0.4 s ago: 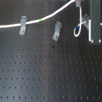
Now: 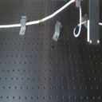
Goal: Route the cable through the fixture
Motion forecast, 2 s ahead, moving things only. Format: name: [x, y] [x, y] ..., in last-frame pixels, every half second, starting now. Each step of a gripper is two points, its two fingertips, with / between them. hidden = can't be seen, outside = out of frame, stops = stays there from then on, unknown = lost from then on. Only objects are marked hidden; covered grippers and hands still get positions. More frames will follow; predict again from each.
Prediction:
white cable with colored bands: [63, 18] [60, 19] [57, 20] [55, 21] [53, 20]
robot gripper: [78, 7]/[78, 4] [71, 10]/[71, 6] [63, 13]/[64, 9] [57, 15]/[57, 12] [54, 15]/[55, 12]

